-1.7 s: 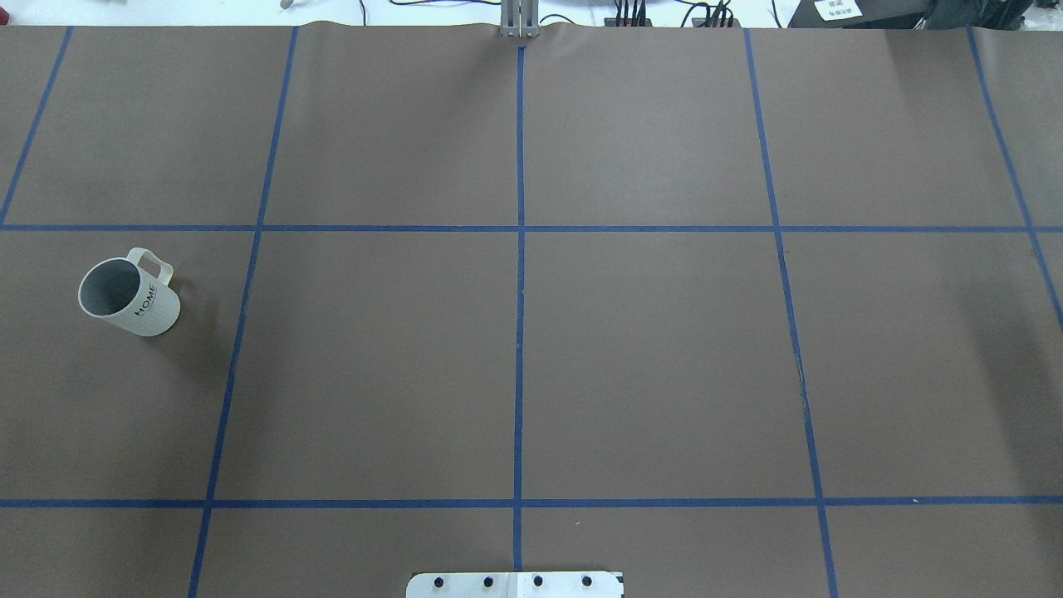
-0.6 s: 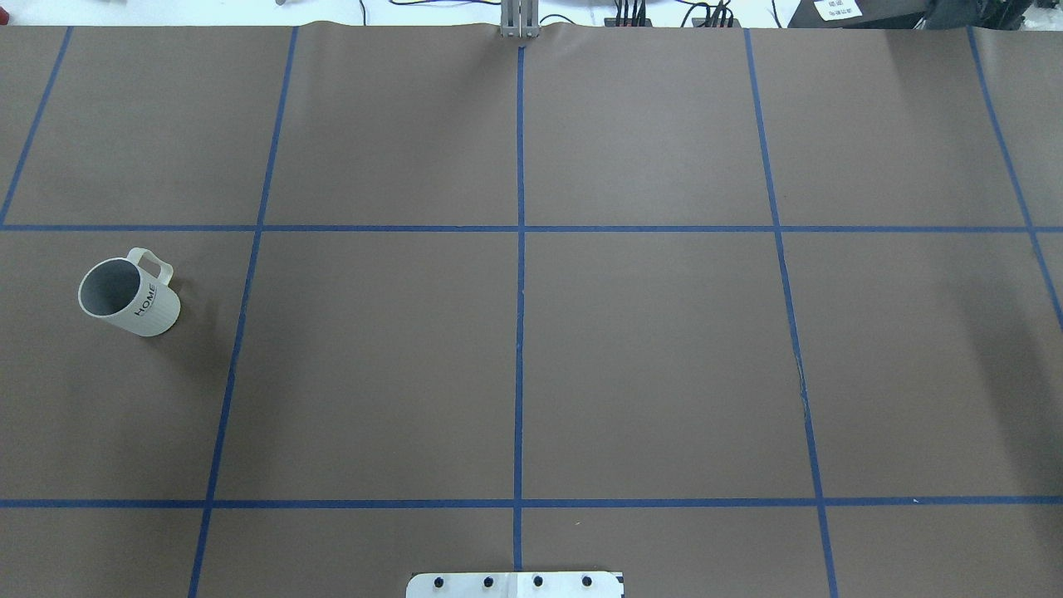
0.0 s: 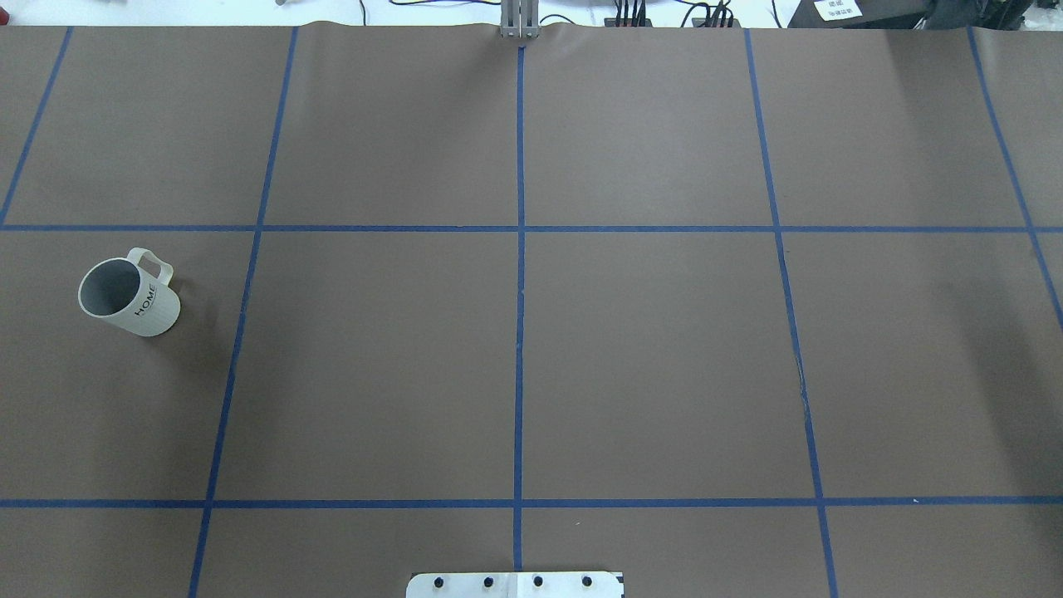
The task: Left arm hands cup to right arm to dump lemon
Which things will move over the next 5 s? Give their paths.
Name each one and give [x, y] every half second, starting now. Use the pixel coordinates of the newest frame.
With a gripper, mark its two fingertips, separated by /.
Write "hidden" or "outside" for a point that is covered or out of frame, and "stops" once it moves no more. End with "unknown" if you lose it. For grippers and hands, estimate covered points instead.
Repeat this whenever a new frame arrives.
white mug: [131, 294] [131, 294] [131, 294] [131, 294] [134, 288] [143, 270] [151, 252] [214, 184] [317, 107] [389, 89] [439, 107]
robot's left gripper: outside outside [23, 252]/[84, 256] [58, 275]/[117, 280] [75, 272]/[94, 274] [92, 272]/[95, 272] [102, 244]/[104, 244] [163, 170]/[165, 170] [264, 87]/[267, 86] [355, 74]/[358, 72] [399, 111]/[402, 109]
robot's right gripper: outside [999, 200]/[1043, 169] [931, 201]/[977, 172] [926, 201]/[972, 171] [925, 202]/[971, 172] [925, 202]/[971, 172] [885, 175]/[927, 139] [740, 167]/[783, 120] [580, 172]/[630, 123] [509, 190]/[563, 145] [497, 196]/[550, 150]

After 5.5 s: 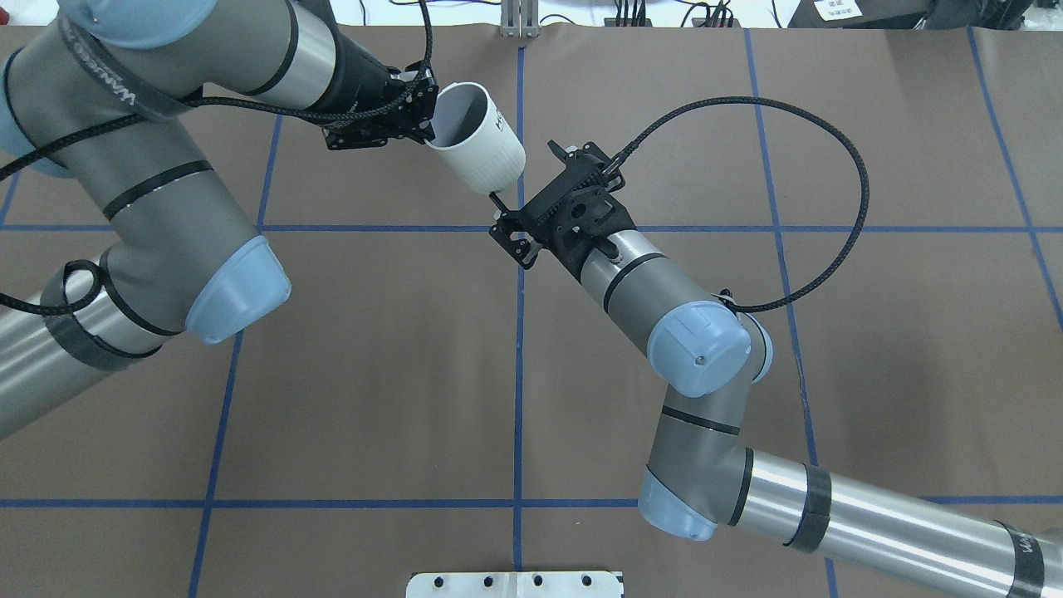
white mug: [475, 138] [494, 150] [504, 156] [511, 164] [517, 170] [517, 171] [518, 173] [531, 170] [617, 140] [780, 123] [989, 180]
yellow lemon: hidden hidden hidden hidden hidden hidden hidden [537, 181] [563, 173] hidden hidden
robot's left gripper: [432, 140]/[434, 138] [446, 153]/[448, 152] [453, 156]/[455, 155] [462, 166]/[465, 164] [468, 174]/[470, 173] [470, 178]/[473, 177] [443, 183]/[482, 166] [328, 144]/[399, 125] [139, 113]/[210, 122] outside/[56, 128] outside/[42, 131]
robot's right gripper: [495, 195]/[549, 148] [493, 195]/[547, 147] [493, 199]/[547, 151] [493, 202]/[548, 154] [495, 202]/[549, 155] [497, 203]/[550, 158] [496, 208]/[547, 164] [514, 201]/[571, 167] [615, 154]/[673, 127] [789, 155]/[846, 129] [946, 214]/[999, 197]

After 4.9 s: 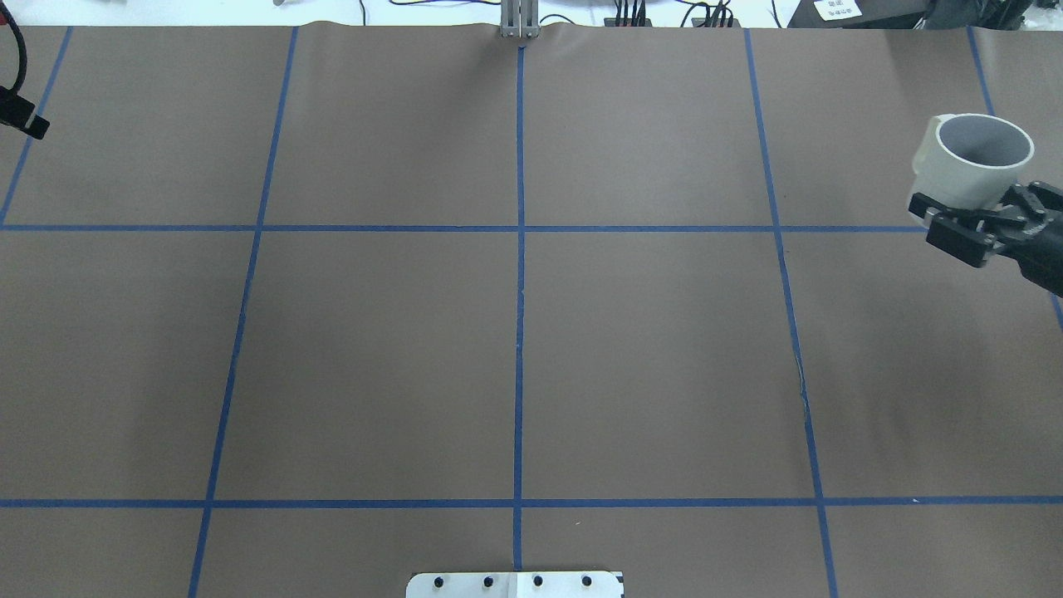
white mug: [970, 163] [1058, 243] hidden hidden hidden hidden hidden hidden hidden hidden hidden
robot's right gripper: [919, 201]/[973, 182] outside outside outside outside outside outside outside outside outside outside

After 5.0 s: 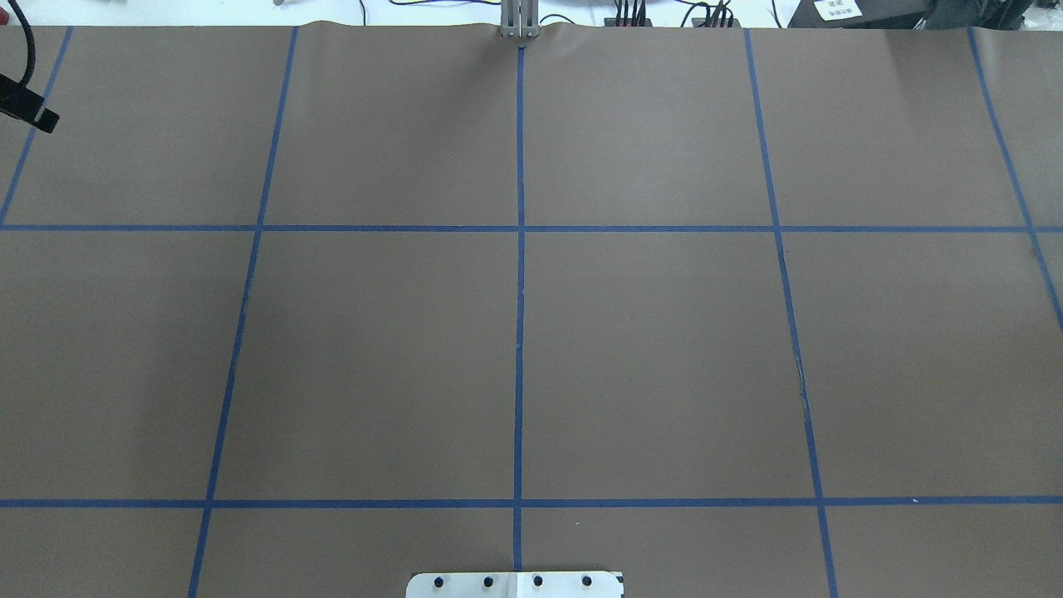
white mug: hidden hidden hidden hidden hidden hidden hidden hidden hidden [915, 38] [724, 65]
robot's left gripper: outside/[51, 124] outside/[50, 126] outside/[49, 128] outside/[48, 129] outside/[48, 131] outside/[47, 131] outside/[48, 132] outside/[49, 132] outside/[63, 130] [49, 86]/[120, 91] [202, 99]/[272, 80]
robot's right gripper: outside outside outside outside outside outside outside outside outside [864, 84]/[919, 49] [680, 104]/[734, 73]

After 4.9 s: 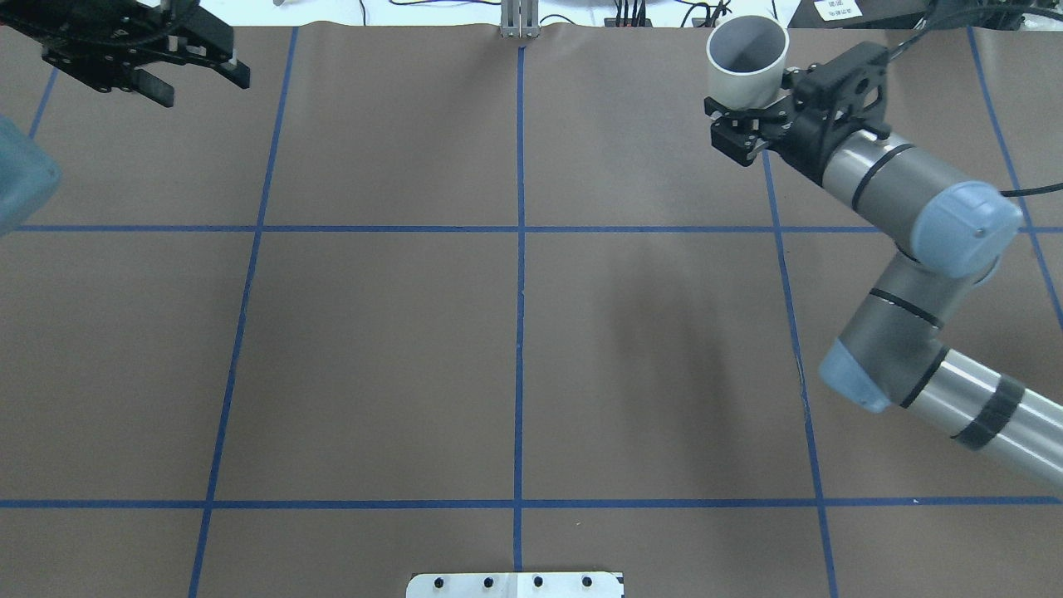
white mug: [747, 63] [633, 71] [573, 77] [559, 98] [545, 118] [537, 129] [536, 131] [534, 132] stops
robot's left gripper: [172, 96]/[242, 81] [294, 105]/[366, 73] [386, 122]/[454, 81] [439, 125]/[497, 87] [467, 135]/[500, 114] [474, 142]/[499, 127] [474, 142]/[497, 129] [475, 145]/[497, 132] [479, 147]/[502, 133] stops
robot's right gripper: [709, 101]/[763, 69] [605, 102]/[660, 74] [548, 113]/[605, 86] [527, 146]/[583, 120] [520, 157]/[576, 131] [517, 158]/[574, 132] [517, 161]/[574, 133] [516, 161]/[573, 133] [509, 161]/[566, 132] stops

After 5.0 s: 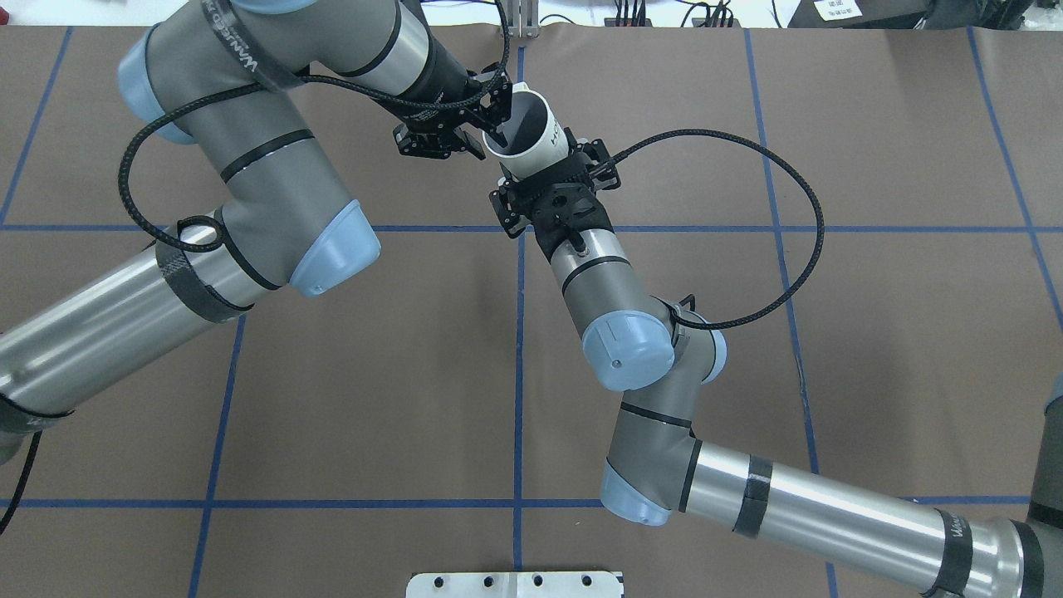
white mug: [527, 133] [531, 133] [537, 135] [538, 143] [538, 142] [534, 133] [514, 122] [460, 117] [398, 126] [339, 147] [231, 201]
robot's left gripper: [482, 153]/[502, 142] [493, 149]/[497, 147] [497, 148]/[499, 146] [498, 147]/[501, 145] [498, 146]/[501, 145] [495, 143]/[498, 142] [476, 128]/[478, 127] [421, 118]/[423, 117] [359, 127]/[362, 126] [277, 157]/[280, 156] [174, 203]/[177, 203]
robot's right gripper: [508, 162]/[564, 134] [509, 162]/[566, 133] [512, 167]/[575, 136] [511, 179]/[575, 148] [519, 222]/[586, 188] [516, 244]/[587, 209] [535, 214]/[611, 182] [567, 159]/[643, 127] [605, 99]/[681, 72] [662, 57]/[737, 35] [727, 44]/[801, 23]

